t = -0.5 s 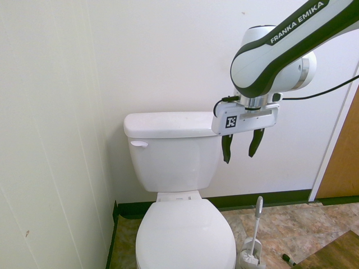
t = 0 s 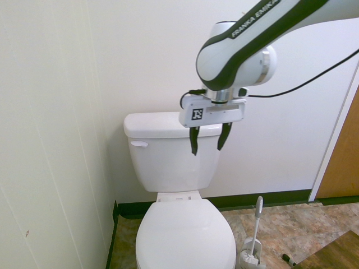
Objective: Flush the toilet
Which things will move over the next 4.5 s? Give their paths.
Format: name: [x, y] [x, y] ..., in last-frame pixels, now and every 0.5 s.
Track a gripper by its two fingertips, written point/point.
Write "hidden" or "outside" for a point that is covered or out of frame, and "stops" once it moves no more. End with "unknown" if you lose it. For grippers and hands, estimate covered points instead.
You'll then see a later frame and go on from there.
robot gripper: [195, 155]/[219, 150] [164, 147]/[188, 144] [133, 139]/[156, 138] [127, 136]/[146, 135] [129, 134]/[140, 134] [132, 136]/[138, 136] [135, 140]/[137, 140] [137, 146]/[138, 146] [136, 145]/[137, 145] [137, 137]/[138, 137]

